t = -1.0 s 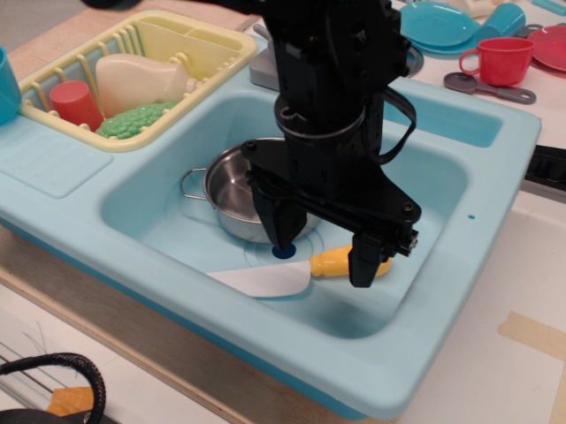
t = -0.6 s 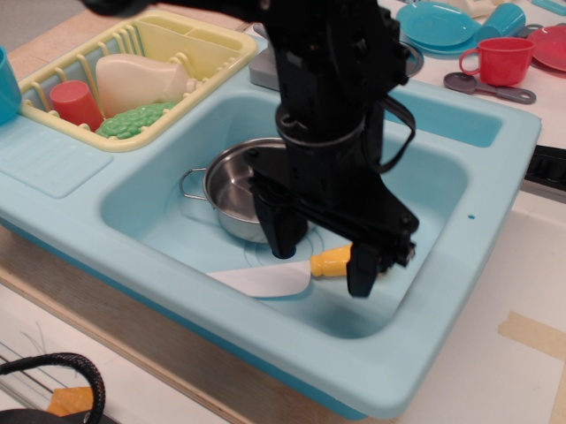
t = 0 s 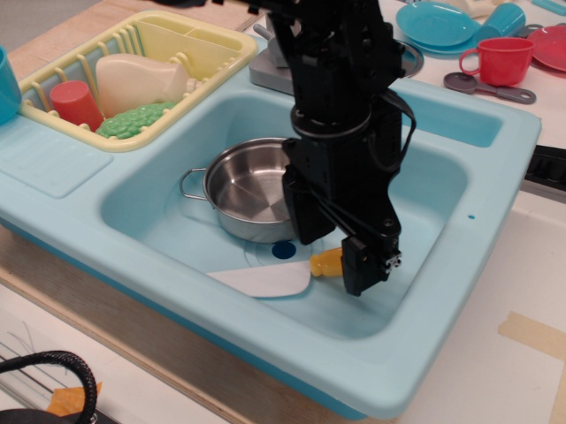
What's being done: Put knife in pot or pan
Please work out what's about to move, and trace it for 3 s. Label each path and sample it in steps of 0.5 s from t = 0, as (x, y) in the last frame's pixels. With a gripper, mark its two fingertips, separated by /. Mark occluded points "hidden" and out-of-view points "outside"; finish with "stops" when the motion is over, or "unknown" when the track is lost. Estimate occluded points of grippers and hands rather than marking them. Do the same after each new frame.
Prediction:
yellow-handled toy knife: (299, 273) (299, 273) (299, 273) (300, 273) (299, 266) (300, 238) (298, 196)
black robot gripper: (311, 240)/(357, 292) (332, 235)/(372, 287) (338, 241)/(373, 289) (341, 243)/(369, 278) (344, 237)/(370, 267) (355, 209)/(383, 239) (353, 167)/(381, 197)

